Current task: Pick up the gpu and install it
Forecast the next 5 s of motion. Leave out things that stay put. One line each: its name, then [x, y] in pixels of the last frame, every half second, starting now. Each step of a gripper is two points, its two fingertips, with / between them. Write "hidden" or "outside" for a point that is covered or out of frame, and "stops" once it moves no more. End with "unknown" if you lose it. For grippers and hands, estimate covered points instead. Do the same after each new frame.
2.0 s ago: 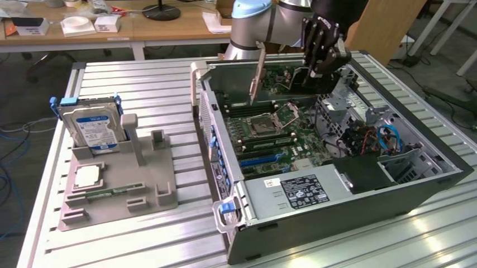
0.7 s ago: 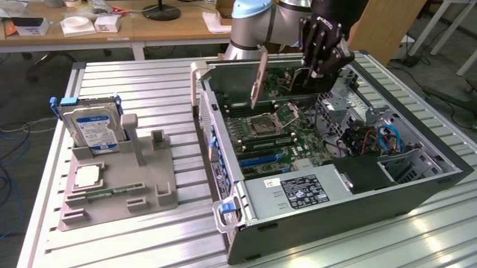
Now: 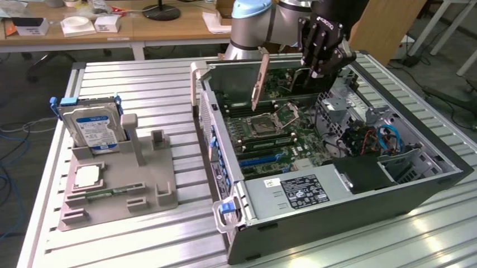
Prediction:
graphics card with black fan: [294, 81] [294, 81] [294, 81] [294, 81] [294, 82] [294, 82] [294, 83] [293, 86] [292, 88] [292, 91] [290, 94]
gripper: [303, 82]/[308, 88] [303, 82]/[308, 88] [303, 82]/[308, 88] [303, 82]/[308, 88] [305, 82]/[309, 88] [304, 83]/[309, 88] [305, 83]/[309, 89] [304, 86]/[308, 91] [303, 88]/[307, 93] [302, 90]/[306, 96] [301, 94]/[305, 100]

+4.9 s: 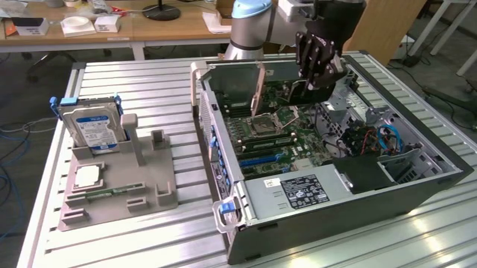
graphics card with black fan: [291, 94] [290, 96] [289, 98] [288, 99] [288, 101] [286, 102] [283, 103] [281, 104] [280, 107] [279, 109] [278, 111]
gripper: [301, 93]/[305, 99] [300, 96]/[304, 101] [300, 97]/[304, 102] [300, 98]/[303, 103] [299, 99]/[302, 105] [296, 100]/[300, 106] [292, 102]/[295, 107] [291, 103]/[294, 108] [291, 105]/[295, 111] [291, 107]/[294, 113] [288, 108]/[291, 114]

